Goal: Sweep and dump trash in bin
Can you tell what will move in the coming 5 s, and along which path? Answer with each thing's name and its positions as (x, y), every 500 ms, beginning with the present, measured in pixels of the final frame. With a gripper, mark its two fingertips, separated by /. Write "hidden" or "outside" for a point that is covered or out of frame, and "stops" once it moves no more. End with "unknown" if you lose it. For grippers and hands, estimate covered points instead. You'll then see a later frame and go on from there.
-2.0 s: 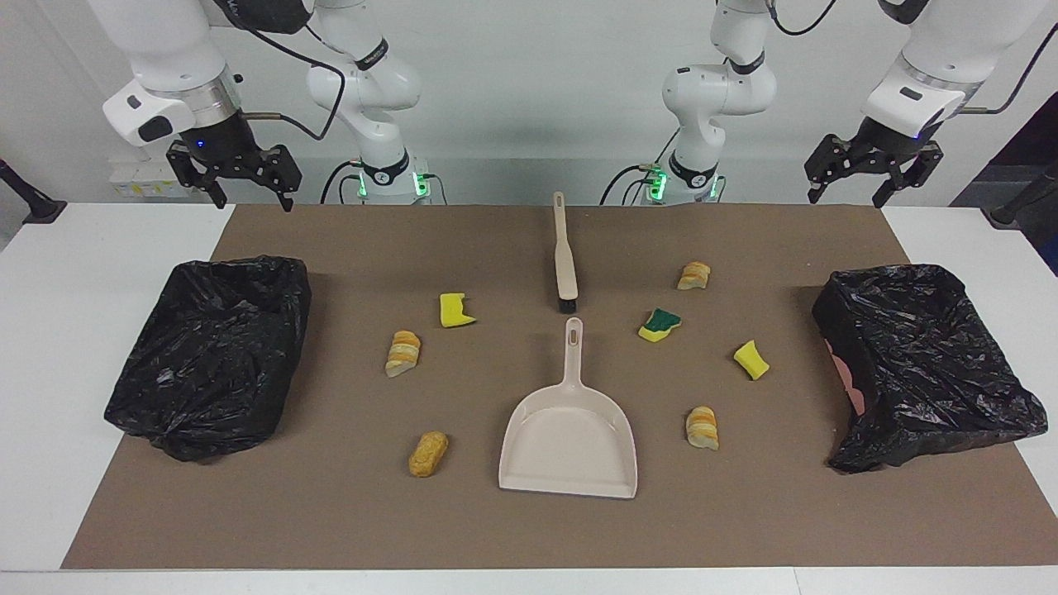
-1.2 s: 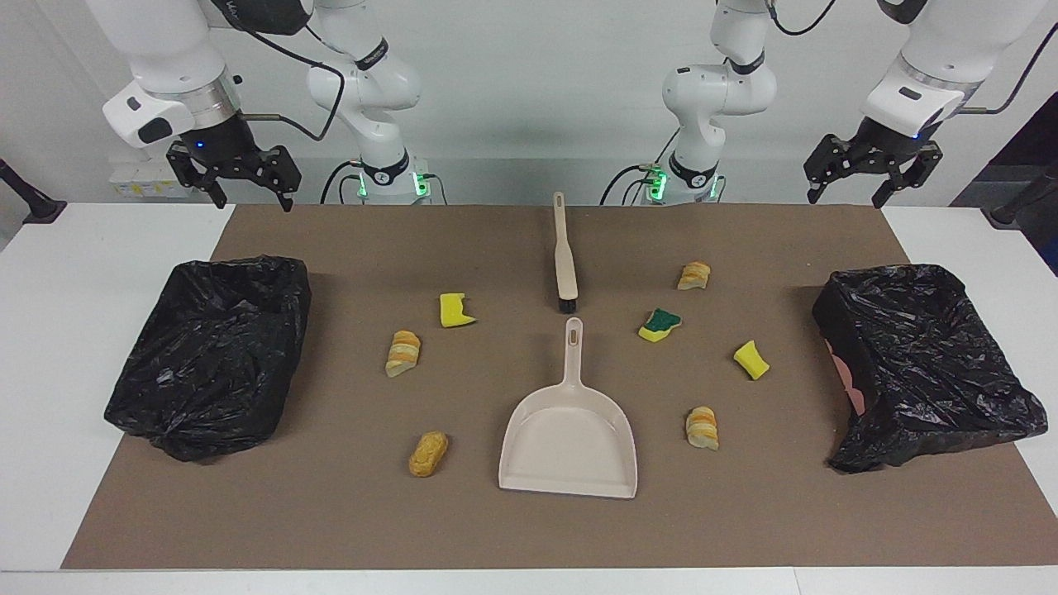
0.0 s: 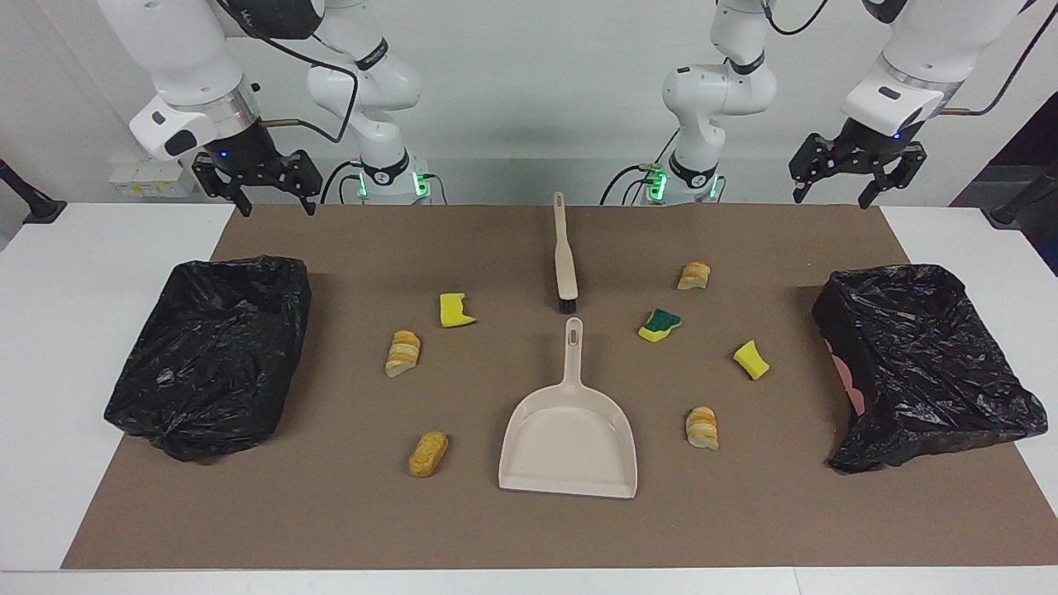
beige dustpan: (569, 430) (569, 430) (569, 430) (569, 430) (569, 430) (564, 430) (555, 430) (543, 425) (550, 390) (545, 357) (531, 335)
beige hand brush: (564, 255) (564, 255) (564, 255) hidden hidden hidden hidden (600, 272) (683, 312) (754, 365) (773, 405)
robot's left gripper: (768, 197)/(828, 203) (657, 199)/(708, 204) (595, 196)/(640, 202) (549, 208)/(589, 212) (537, 221)/(575, 225) (549, 226)/(562, 227) (552, 225)/(563, 227) (599, 234)/(611, 236) (684, 268)/(698, 271) (766, 328)/(781, 332) (781, 370)/(796, 374)
robot's right gripper: (268, 228)/(327, 225) (324, 267)/(382, 263) (433, 308)/(485, 307) (504, 332)/(553, 335) (530, 356)/(578, 359) (548, 353)/(589, 354) (546, 361)/(562, 361) (518, 348)/(535, 346) (493, 330)/(507, 321) (478, 317)/(487, 304) (462, 309)/(466, 296)

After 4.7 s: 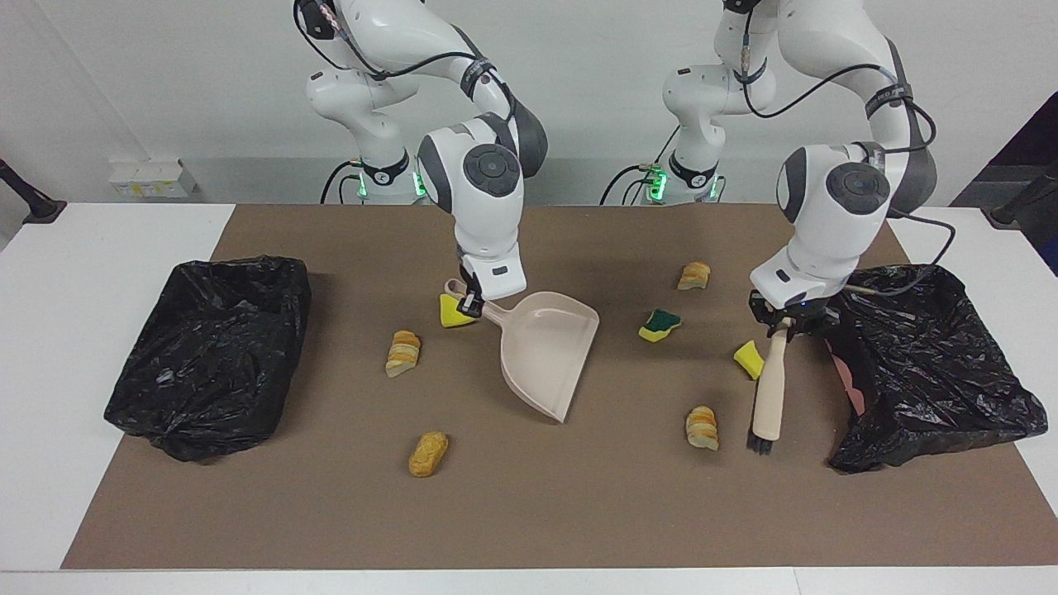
beige dustpan: (541, 345) (525, 328) stops
beige hand brush: (770, 383) (775, 419) (719, 397) (706, 356) (728, 327) (780, 326) (800, 325) (741, 319) (702, 312) (716, 284) (731, 263)
striped bread piece: (703, 428) (703, 428) (685, 406) (660, 376) (645, 357) stops
yellow sponge piece: (751, 359) (751, 359) (751, 359) (751, 359) (751, 359) (751, 359) (751, 359) (725, 356) (687, 350) (675, 348) (673, 347)
robot's left gripper: (775, 350)/(790, 354) (776, 373)/(792, 377) (730, 354)/(743, 361) (698, 309)/(709, 316) (756, 279)/(770, 285) (783, 282)/(797, 281) (768, 282)/(780, 280) (715, 280)/(728, 278) (674, 264)/(686, 263) (686, 238)/(697, 232) (684, 217)/(693, 210)

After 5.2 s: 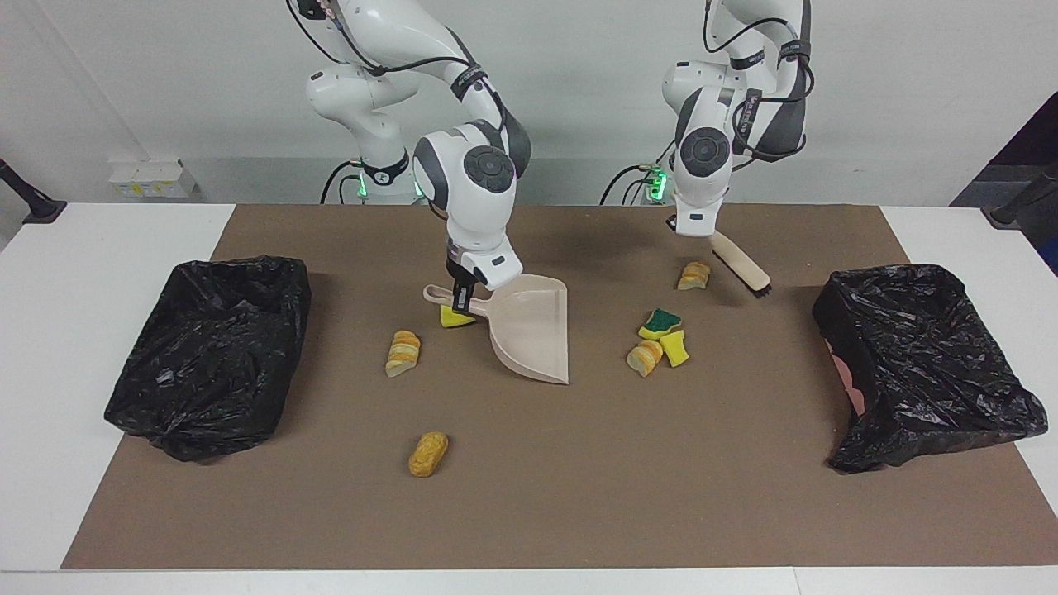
beige dustpan: (522, 324) (522, 324) (527, 324) (543, 324) stops
beige hand brush: (732, 258) (714, 250) (690, 265) (658, 290) (616, 291) (605, 293) (623, 307) (664, 339) (672, 355) (648, 329) (621, 304)
striped bread piece: (645, 357) (645, 357) (645, 357) (639, 363) (620, 377) (620, 377) (620, 377) (620, 377) (620, 377) (595, 359) (564, 347)
yellow sponge piece: (673, 347) (673, 347) (672, 347) (658, 349) (614, 350) (598, 348) (591, 339) (590, 334) (590, 334) (590, 332) (574, 320)
green and yellow sponge piece: (660, 324) (660, 324) (656, 324) (634, 327) (592, 333) (564, 336) (554, 337) (554, 337) (554, 337) (554, 337) (541, 327)
small croissant piece: (694, 276) (694, 276) (674, 287) (633, 299) (593, 299) (575, 298) (567, 296) stops
robot's left gripper: (678, 216)/(686, 208) (659, 233)/(666, 225) (650, 254)/(660, 248) (636, 259)/(646, 257) (590, 256)/(601, 256) (587, 249)/(599, 250) (622, 265)/(635, 268) (678, 297)/(690, 302) (690, 317)/(702, 324) (663, 286)/(673, 293) (634, 261)/(644, 268)
robot's right gripper: (459, 312)/(461, 299) (459, 312)/(461, 299) (462, 312)/(464, 298) (481, 312)/(483, 299) stops

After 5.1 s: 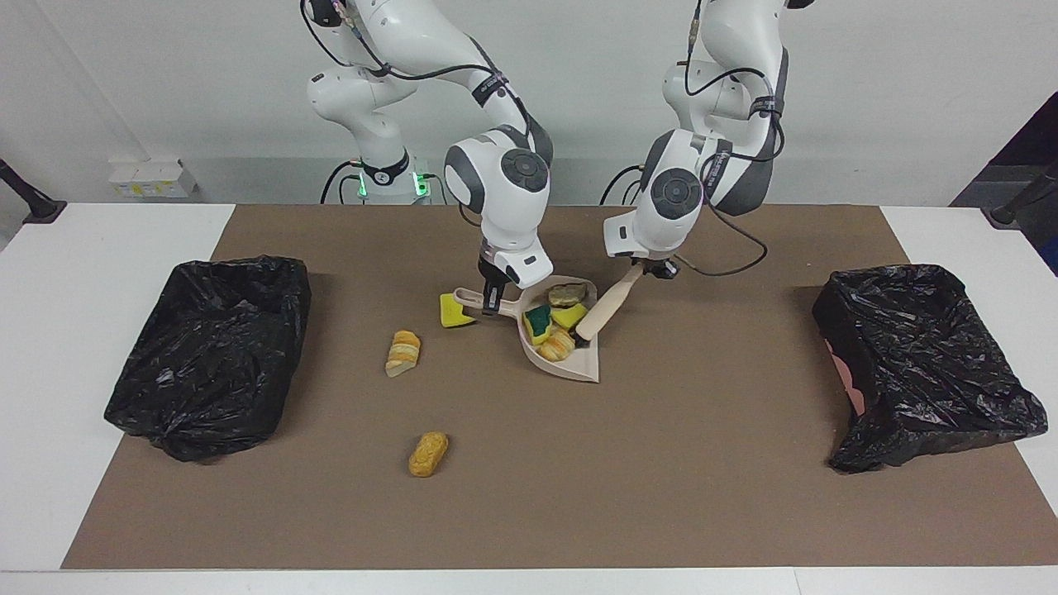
beige dustpan: (550, 324) (550, 324) (502, 334) (387, 333) (285, 330) (221, 322) (142, 315) (136, 309) (130, 303) (192, 308) (275, 323)
beige hand brush: (613, 297) (639, 302) (649, 294) (601, 257) (561, 227) stops
striped bread piece: (555, 344) (554, 344) (504, 355) (386, 356) (282, 355) (220, 348) (156, 348) (206, 366) (225, 367) stops
yellow sponge piece: (569, 316) (572, 317) (527, 329) (414, 327) (315, 323) (255, 315) (187, 317) (206, 330) (198, 339) hidden (198, 339)
green and yellow sponge piece: (537, 324) (537, 324) (491, 330) (374, 330) (272, 327) (210, 317) (140, 310) (171, 313) (228, 309) hidden hidden
small croissant piece: (565, 296) (565, 296) (525, 304) (417, 300) (322, 296) (266, 289) (204, 291) (227, 298) (258, 299) (258, 299) hidden
robot's left gripper: (637, 260)/(648, 266) (639, 257)/(652, 258) (628, 246)/(640, 246) (583, 222)/(595, 221) (550, 198)/(561, 198) (551, 200)/(561, 200) (549, 201)/(564, 201) (526, 207)/(564, 209) (575, 235)/(618, 235) (668, 252)/(719, 256) (743, 213)/(803, 221)
robot's right gripper: (488, 314)/(490, 301) (483, 316)/(485, 303) (422, 315)/(427, 302) (321, 318)/(327, 303) (191, 307)/(201, 293) (73, 280)/(88, 266) (34, 266)/(49, 252) (47, 250)/(64, 238) (28, 233)/(46, 221) (88, 247)/(104, 235) (203, 279)/(217, 266)

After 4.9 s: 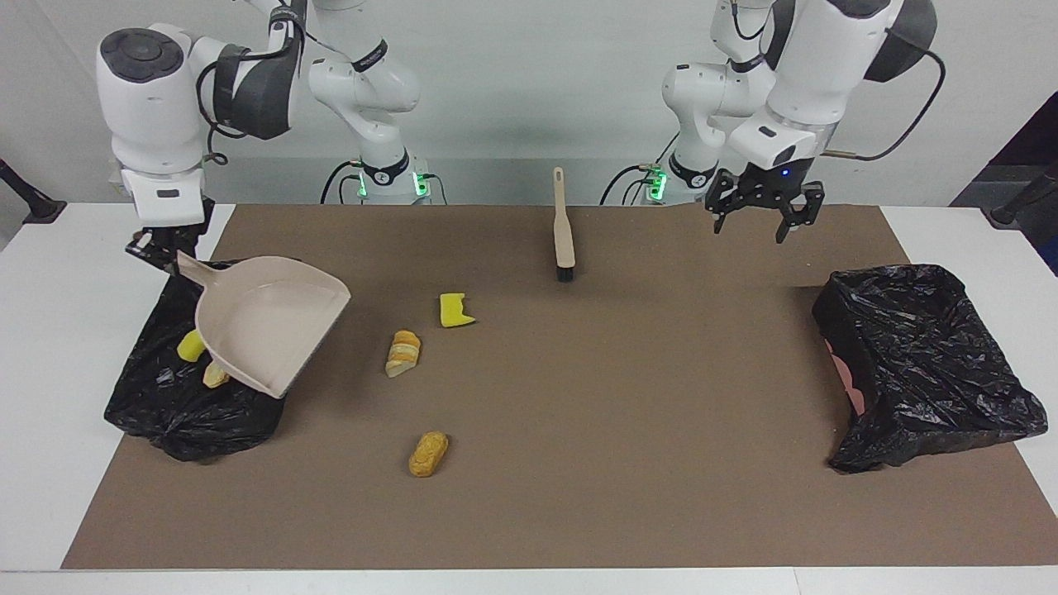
beige dustpan: (263, 319) (336, 347) (455, 392) (531, 389) (545, 396) stops
robot's left gripper: (733, 220)/(792, 228) (782, 211)/(846, 219) (806, 212)/(870, 219) (807, 211)/(871, 218) (807, 210)/(871, 217) (809, 215)/(874, 221) (754, 266)/(817, 276) (661, 314)/(718, 324) (573, 331)/(623, 337) (525, 319)/(570, 323) (539, 326)/(556, 327)
robot's right gripper: (186, 275)/(199, 262) (286, 311)/(301, 299) (407, 325)/(422, 319) (508, 320)/(524, 318) (536, 335)/(561, 335) (528, 319)/(573, 319) (538, 269)/(581, 270) (546, 219)/(585, 221) (542, 203)/(578, 205) (554, 198)/(568, 198) (547, 203)/(557, 204)

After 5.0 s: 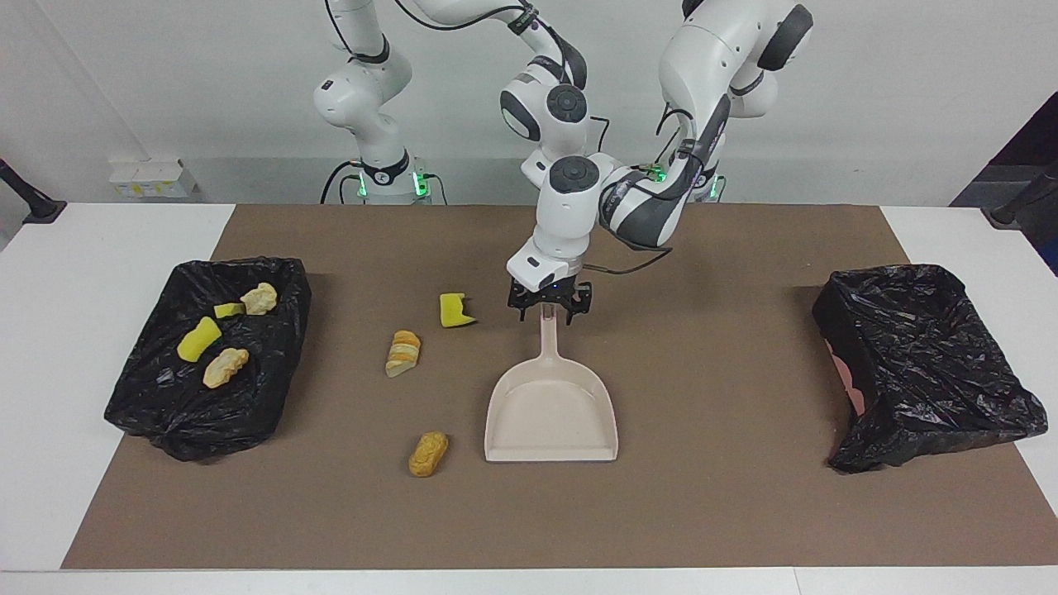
beige dustpan: (550, 400) (549, 415) (573, 405) (578, 374) (574, 352) (571, 334) (570, 329) (572, 328) stops
beige hand brush: hidden (489, 240) (428, 269) (386, 303) (398, 308) (430, 301) (414, 306) (440, 306) (518, 299) (525, 299) (496, 311)
L-shaped yellow sponge piece: (455, 309) (455, 309) (455, 309) (455, 309) (457, 309) (463, 308) (465, 307) (470, 307) (542, 301) (569, 297) (569, 297)
striped bread piece: (402, 352) (402, 352) (402, 352) (402, 352) (415, 350) (451, 346) (458, 345) (466, 344) (547, 334) (590, 324) (590, 324)
robot's left gripper: (539, 326)/(556, 327) (564, 333)/(579, 336) (625, 326)/(638, 334) (645, 320)/(653, 331) (642, 304)/(649, 315) (644, 301)/(648, 312) (644, 299)/(649, 310) (646, 297)/(650, 308) stops
robot's right gripper: (547, 202)/(557, 204) (499, 201)/(509, 204) (426, 236)/(437, 238) (375, 269)/(387, 269) (388, 272)/(400, 272) (433, 262)/(444, 261) (406, 264)/(417, 264) (455, 268)/(466, 267) (534, 254)/(545, 252) (485, 269)/(497, 268) (398, 309)/(411, 309)

